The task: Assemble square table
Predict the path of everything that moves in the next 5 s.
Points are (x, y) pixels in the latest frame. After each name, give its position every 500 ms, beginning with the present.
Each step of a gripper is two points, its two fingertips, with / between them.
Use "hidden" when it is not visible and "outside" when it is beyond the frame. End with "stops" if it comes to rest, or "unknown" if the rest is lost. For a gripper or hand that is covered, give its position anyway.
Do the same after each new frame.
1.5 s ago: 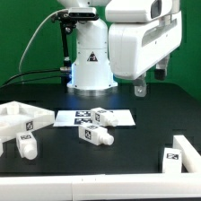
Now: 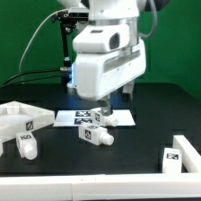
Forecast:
white table leg: (96, 134) (96, 134) (96, 134) (99, 132) (115, 121) (131, 110) (139, 109) (136, 116) (134, 119) stops
gripper: (109, 114)/(124, 103) (100, 119)/(116, 109) (89, 141)/(107, 130) (94, 138)/(103, 133) (121, 110)/(133, 107) (129, 108)/(141, 106) (137, 113)/(148, 111) (131, 120)/(143, 119) (127, 122)/(144, 119) (122, 105)/(151, 99) (123, 110)/(153, 105)

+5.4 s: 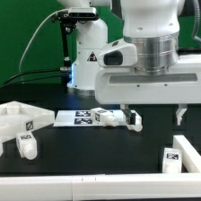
white table leg: (172, 162) (172, 162) (172, 162) (172, 162) (172, 162) (172, 162) (164, 161) (159, 141) (159, 118) (162, 104) (160, 107)
gripper: (136, 124)/(172, 123) (136, 128)/(173, 128) (152, 147)/(193, 148) (140, 159)/(179, 161) (144, 161)/(183, 163) (144, 164)/(183, 166) (152, 165)/(173, 166) (149, 129)/(165, 129) (153, 125)/(169, 124) (158, 100)/(172, 100) (152, 110)/(165, 110)

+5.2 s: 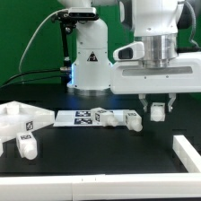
white table leg: (158, 112) (160, 116) (160, 122) stops
gripper: (152, 112)/(165, 111) (155, 117)/(167, 117) (155, 122)/(169, 122) (138, 108)/(166, 107) (128, 108)/(158, 106) (82, 104)/(111, 98) (75, 105)/(103, 99) (39, 104)/(68, 97) (20, 107)/(47, 97) (8, 111)/(35, 101) outside/(9, 105)

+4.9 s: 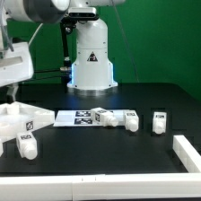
white square tabletop: (9, 121) (9, 121) (9, 121) (15, 117) (30, 106) (64, 112) (76, 121) (102, 137) (128, 152) (137, 155) (140, 157)
gripper: outside/(7, 104) outside/(4, 112) outside/(1, 124) outside outside/(0, 115) (30, 124)/(33, 123) (34, 128)/(37, 127) (72, 148)/(75, 148) (80, 150)/(84, 150) (97, 162)/(100, 163) (91, 162)/(106, 162)

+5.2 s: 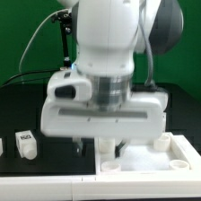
white table leg: (160, 122) (160, 122) (160, 122) (160, 122) (160, 122) (160, 122) (160, 122) (161, 121) (167, 118) (170, 116) (177, 120)
gripper: (90, 149)/(118, 150) (99, 128)/(135, 129) (130, 109)/(163, 110) (134, 110)/(166, 111) (147, 114)/(177, 113) (146, 118)/(175, 117) (151, 121)/(179, 122) (154, 126)/(176, 126) (169, 119)/(180, 118) (173, 119)/(181, 116) (182, 123)/(186, 118)

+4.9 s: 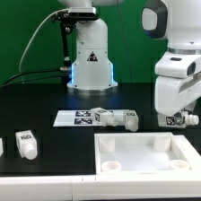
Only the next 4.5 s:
white table leg: (177, 120) (176, 121) (173, 123) (173, 124) (178, 124) stops
gripper: (182, 122)/(187, 118) (186, 122)/(185, 118) (188, 123)/(182, 120) (184, 124)/(175, 121) (190, 123)/(181, 122) (190, 121)/(181, 120) (194, 121)/(175, 119) outside/(191, 102) outside/(197, 101) (192, 105)/(198, 100)

